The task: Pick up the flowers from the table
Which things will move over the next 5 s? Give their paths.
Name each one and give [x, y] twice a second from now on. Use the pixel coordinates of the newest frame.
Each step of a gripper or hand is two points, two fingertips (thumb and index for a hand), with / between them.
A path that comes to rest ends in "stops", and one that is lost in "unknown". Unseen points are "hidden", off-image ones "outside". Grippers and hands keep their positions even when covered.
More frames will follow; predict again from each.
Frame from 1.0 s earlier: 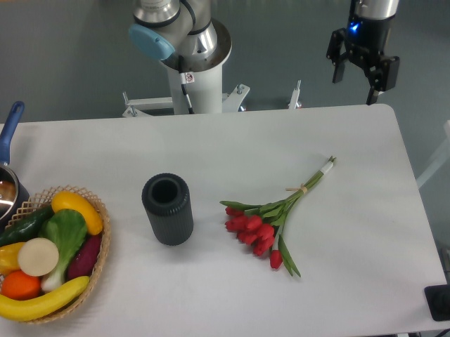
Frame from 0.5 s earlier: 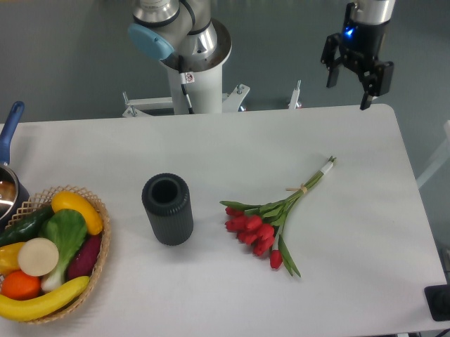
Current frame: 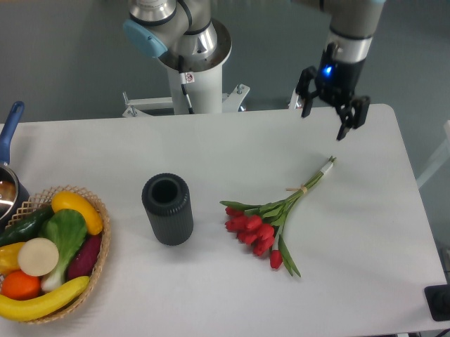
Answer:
bouquet of red tulips: [273, 216] [273, 216] [273, 216] [273, 216] [273, 216] [273, 216] [273, 217] [275, 218] [285, 222] [288, 215] [293, 196]
human hand: outside outside outside outside [146, 314]/[163, 294] [152, 263]/[185, 247] [144, 325]/[162, 306] outside outside outside outside
gripper: [342, 135]/[309, 116] [315, 182]/[286, 159] [314, 204]/[283, 183] [306, 215]/[276, 193] [298, 216]/[270, 194] [293, 218]/[267, 195] [289, 216]/[271, 201] [289, 216]/[275, 205] [307, 222]/[292, 211] [310, 223]/[295, 215] [306, 217]/[289, 208]

